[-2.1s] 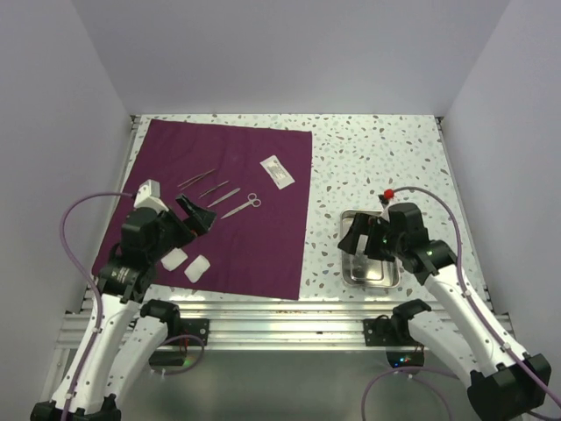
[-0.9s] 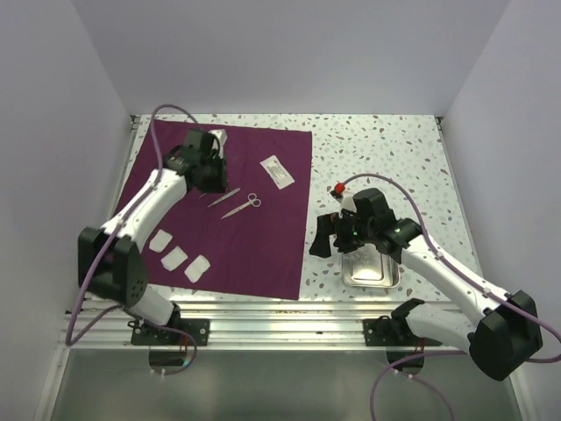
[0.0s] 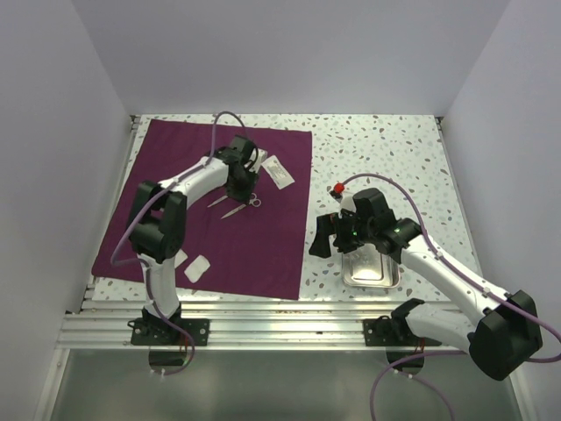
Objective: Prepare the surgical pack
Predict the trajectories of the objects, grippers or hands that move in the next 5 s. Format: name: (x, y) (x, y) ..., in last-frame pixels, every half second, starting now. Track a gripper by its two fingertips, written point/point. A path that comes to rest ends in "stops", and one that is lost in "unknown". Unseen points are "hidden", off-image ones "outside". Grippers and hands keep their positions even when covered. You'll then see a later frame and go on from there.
steel scissors: (244, 205) (244, 205) (244, 205) (243, 208) (250, 212) (250, 212) (250, 212) (250, 212) (250, 212) (246, 212) (254, 215)
white gauze pad: (197, 268) (197, 268) (197, 268) (197, 268) (197, 268) (197, 268) (197, 268) (197, 268) (197, 268) (199, 269) (208, 276)
robot's left gripper: (242, 201)/(248, 203) (237, 205)/(244, 208) (236, 207)/(243, 210) (241, 210)/(241, 210) (245, 216)/(245, 216) (225, 208)/(251, 214) (221, 222)/(240, 225) (234, 220)/(248, 223) (239, 219)/(246, 221) (243, 220)/(243, 220) (252, 223)/(252, 223)
robot's right gripper: (310, 251)/(332, 243) (310, 252)/(333, 244) (310, 252)/(332, 244) (304, 247)/(326, 242) (288, 230)/(306, 233) (283, 214)/(301, 218) (290, 222)/(310, 227) (293, 224)/(314, 229) (293, 226)/(314, 231) (285, 221)/(305, 226) (276, 213)/(286, 218)

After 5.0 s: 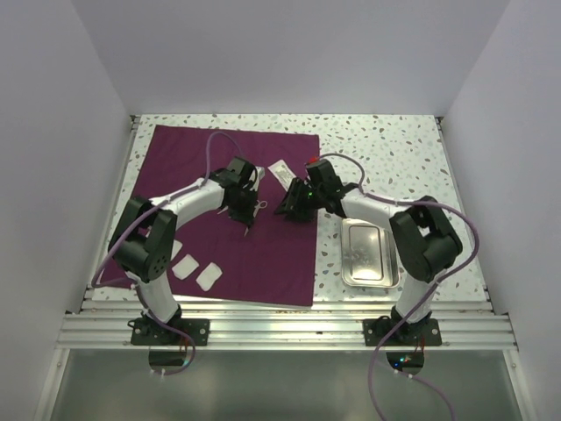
steel scissors: (254, 215) (254, 215) (254, 215) (254, 215) (263, 213) (314, 207) (363, 245) (360, 255) stops
robot's left gripper: (252, 223)/(252, 223) (253, 223)/(253, 223) (253, 223)/(253, 223) (253, 223)/(253, 223) (237, 213)/(254, 214) (219, 206)/(235, 206) (222, 216)/(234, 216) (220, 209)/(236, 208) (216, 192)/(227, 195) (218, 191)/(230, 197) (222, 193)/(227, 195)
robot's right gripper: (275, 213)/(285, 218) (258, 213)/(270, 219) (255, 213)/(264, 218) (251, 214)/(255, 217) (255, 215)/(255, 215) (322, 194)/(322, 194) (364, 244)/(364, 244) (356, 249)/(362, 250) (347, 235)/(366, 238) (341, 238)/(359, 241) (341, 237)/(358, 240)

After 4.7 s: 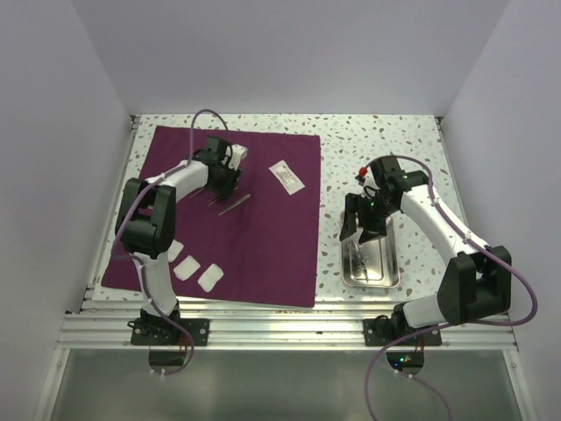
thin steel tweezers: (224, 196) (218, 188) (213, 181) (244, 192) (276, 212) (288, 213) (317, 220) (354, 236) (364, 250) stops
robot's left gripper: (219, 191)/(230, 196) (222, 193)/(224, 194) (218, 176)/(218, 176) (255, 207)/(255, 207) (277, 210)/(277, 210) (285, 208)/(285, 208) (273, 201)/(284, 201) (239, 209)/(249, 211) (233, 207)/(240, 209) stops
robot's right gripper: (341, 238)/(359, 241) (340, 237)/(358, 240) (325, 227)/(343, 229) (289, 198)/(305, 204) (282, 193)/(294, 199) (278, 202)/(287, 207) (298, 210)/(298, 210) (362, 233)/(363, 233) (355, 231)/(371, 229) (351, 229)/(368, 228) (349, 229)/(365, 228)

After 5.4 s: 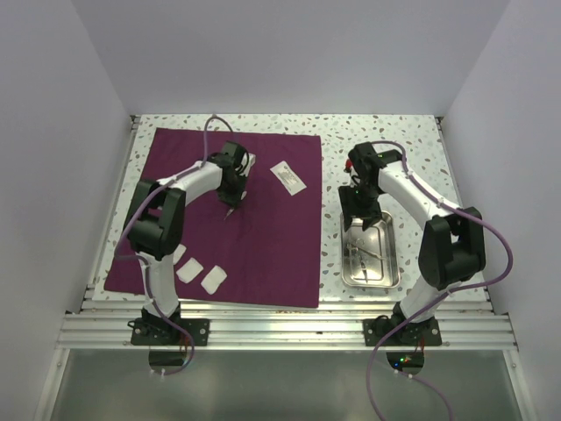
flat pointed steel instrument: (235, 206) (233, 204) (242, 199) (260, 203) (273, 208) (289, 212) (329, 226) (364, 244) (363, 253) stops
robot's left gripper: (234, 205)/(237, 206) (234, 205)/(235, 205) (242, 198)/(242, 198) (262, 199)/(262, 199) (272, 204)/(272, 204) (277, 205)/(278, 205) (238, 188)/(249, 187) (212, 192)/(228, 193) (207, 170)/(220, 175) (208, 175)/(218, 180) (211, 178)/(220, 183)
robot's right gripper: (346, 230)/(362, 229) (338, 222)/(355, 221) (325, 219)/(341, 219) (285, 195)/(304, 204) (270, 192)/(286, 201) (275, 201)/(276, 202) (341, 224)/(344, 224) (354, 241)/(371, 240) (347, 242)/(366, 241) stops

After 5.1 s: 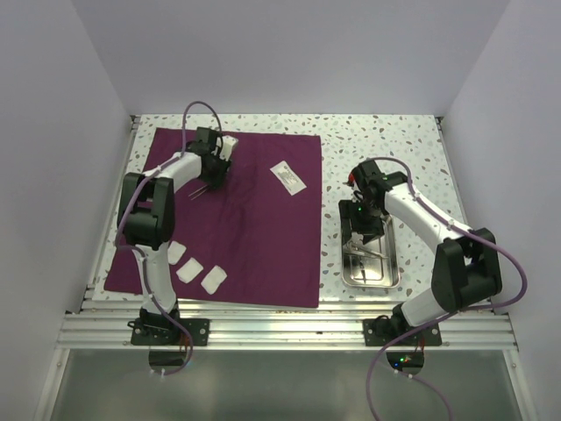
long steel forceps: (207, 188) (214, 187) (220, 186) (266, 202) (291, 215) (310, 223) (346, 234) (370, 247) (368, 258) stops
robot's left gripper: (210, 181)/(220, 186) (212, 184)/(214, 185) (213, 177)/(213, 178) (282, 198)/(282, 198) (304, 206)/(304, 206) (310, 210)/(310, 210) (281, 214)/(296, 216) (235, 240)/(254, 238) (223, 256)/(240, 252) (211, 271)/(222, 268) (211, 274)/(222, 271)
robot's right gripper: (343, 243)/(363, 242) (343, 243)/(362, 242) (338, 231)/(357, 231) (307, 202)/(323, 210) (303, 197)/(319, 206) (305, 205)/(308, 207) (337, 224)/(340, 224) (368, 240)/(370, 239) (360, 243)/(379, 242) (349, 243)/(368, 241) (343, 245)/(363, 242)

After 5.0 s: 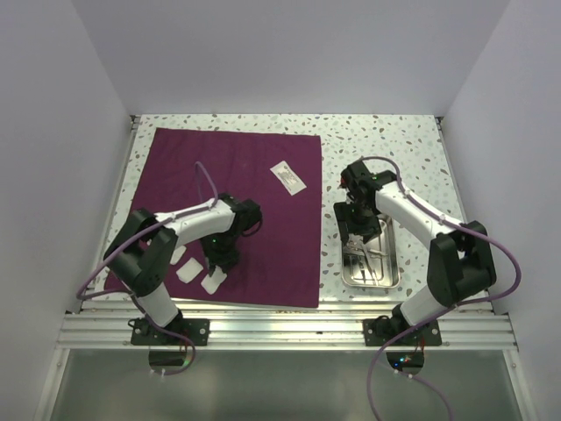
robot's left gripper: (210, 274)/(222, 271) (214, 272)/(226, 269) (215, 274)/(222, 273) (216, 275)/(219, 274) (220, 268)/(226, 267) (212, 270)/(223, 266) (207, 277)/(214, 275) (209, 275)/(216, 273) (212, 275)/(216, 274) (216, 273)/(216, 273) (218, 265)/(223, 264)

